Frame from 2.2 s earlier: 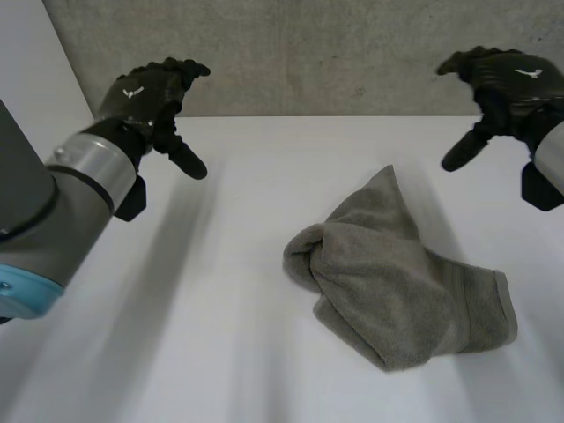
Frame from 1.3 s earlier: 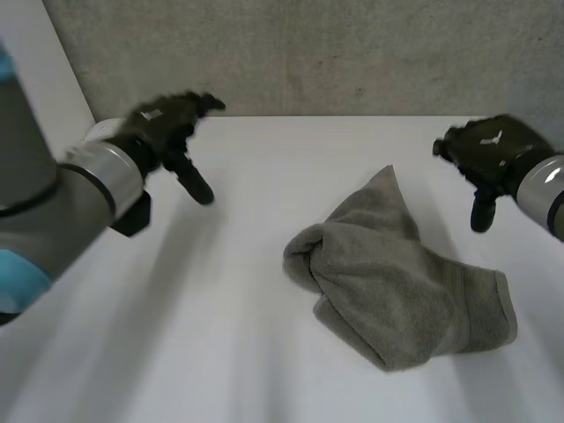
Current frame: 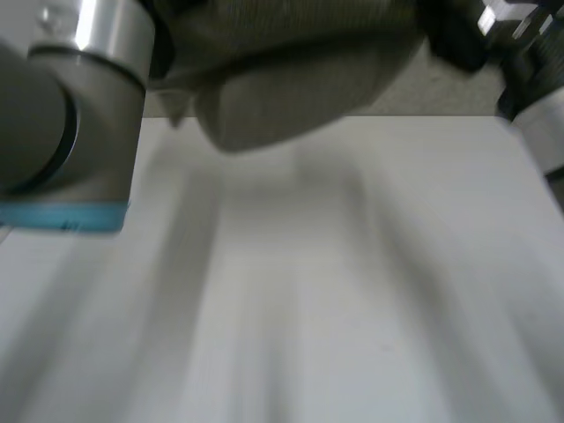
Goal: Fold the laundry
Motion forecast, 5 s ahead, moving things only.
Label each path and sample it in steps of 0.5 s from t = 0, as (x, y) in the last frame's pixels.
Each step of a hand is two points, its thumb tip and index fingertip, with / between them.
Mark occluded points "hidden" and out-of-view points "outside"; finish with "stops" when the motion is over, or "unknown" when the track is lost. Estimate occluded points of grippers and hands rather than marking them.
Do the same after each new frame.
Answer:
gray towel: (286, 57) (228, 246) (229, 276) (229, 268) (226, 259) (233, 253) (246, 164) (271, 144) (288, 266) (286, 277) (291, 271)
left robot hand: outside (203, 300)/(233, 221) (148, 341)/(170, 240) (146, 336)/(165, 244) (159, 339)/(180, 261) (152, 288)/(166, 244) (131, 229)/(140, 207) outside (139, 261)/(147, 245) (126, 264)/(134, 247) (126, 265)/(134, 242)
right robot hand: (435, 42)/(423, 13) (379, 275)/(324, 220) (317, 257)/(273, 204) (307, 229)/(275, 194) (313, 211)/(291, 193) (338, 215)/(321, 200) (354, 205)/(337, 189) outside (364, 314)/(320, 259) (377, 313)/(331, 258) (399, 314)/(365, 277)

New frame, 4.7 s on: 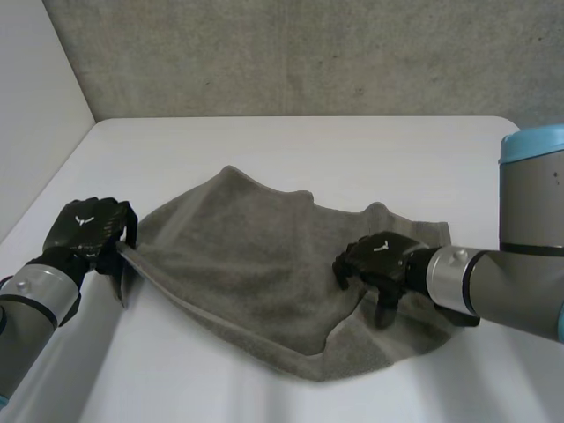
gray towel: (285, 276) (294, 268) (303, 260) (308, 250) (306, 238) (304, 225) (293, 116) (289, 96) (296, 209) (307, 239) (315, 248)
left robot hand: (122, 263)/(130, 245) (128, 267)/(137, 240) (135, 271)/(143, 235) (130, 253)/(139, 214) (108, 204)/(118, 171) (86, 154)/(98, 128) (81, 81)/(90, 59) (80, 90)/(89, 72) (85, 224)/(98, 209) (119, 226)/(137, 204) (152, 206)/(177, 169)
right robot hand: (382, 324)/(343, 285) (411, 307)/(380, 272) (439, 290)/(418, 260) (466, 257)/(451, 232) (493, 202)/(476, 181) (520, 146)/(501, 130) (503, 80)/(490, 63) (494, 100)/(482, 83) (496, 250)/(479, 236) (485, 252)/(465, 234) (473, 226)/(451, 195)

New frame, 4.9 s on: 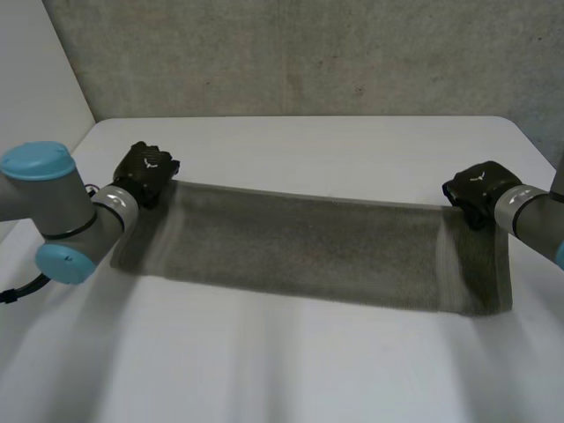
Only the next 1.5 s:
gray towel: (316, 247) (313, 251) (313, 251) (392, 264)
left robot hand: (152, 203)/(175, 172) (152, 219)/(186, 160) (148, 216)/(154, 131) (137, 213)/(141, 129)
right robot hand: (473, 225)/(452, 202) (471, 232)/(447, 170) (471, 312)/(441, 246) (561, 269)/(558, 234)

